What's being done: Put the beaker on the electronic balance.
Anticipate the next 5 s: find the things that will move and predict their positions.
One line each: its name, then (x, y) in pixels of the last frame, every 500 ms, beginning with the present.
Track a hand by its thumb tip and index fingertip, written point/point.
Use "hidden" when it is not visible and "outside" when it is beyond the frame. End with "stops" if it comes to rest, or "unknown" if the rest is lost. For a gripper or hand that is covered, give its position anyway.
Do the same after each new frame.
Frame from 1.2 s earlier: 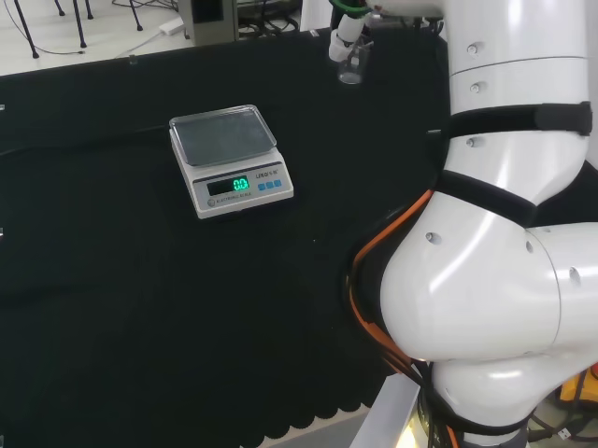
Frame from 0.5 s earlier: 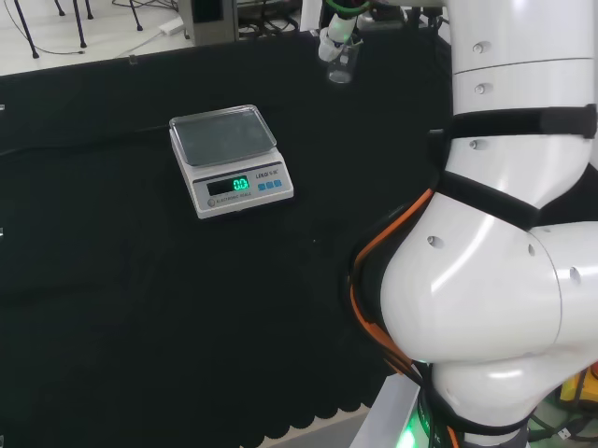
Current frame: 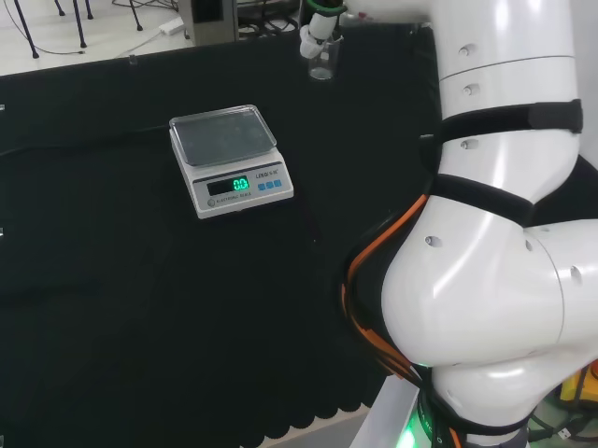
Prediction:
clear glass beaker: (324, 56) (292, 68) (263, 79) (253, 89) (243, 99) (242, 97) (242, 97) (242, 97) (237, 112) (233, 130) (233, 131)
white and black robot hand: (308, 53)/(310, 36) (277, 65)/(276, 49) (249, 77)/(247, 62) (240, 87)/(237, 72) (230, 97)/(226, 83) (230, 95)/(226, 81) (230, 95)/(226, 81) (230, 95)/(226, 81) (225, 108)/(220, 95) (218, 126)/(212, 113) (217, 129)/(206, 117)

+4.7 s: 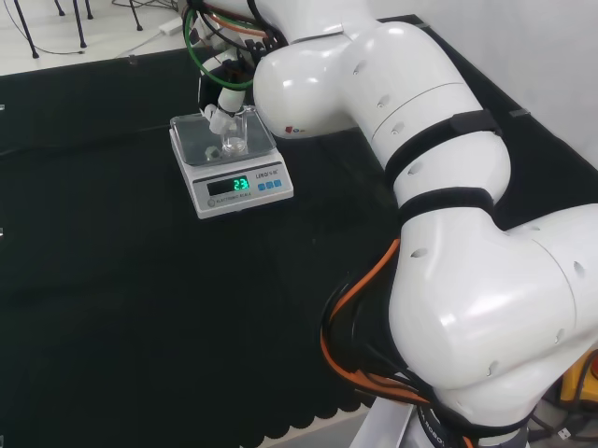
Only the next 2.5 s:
white and black robot hand: (218, 129)/(211, 116) (216, 130)/(203, 118) (206, 113)/(191, 95) (216, 101)/(210, 93) (236, 77)/(231, 67) (259, 63)/(255, 49)

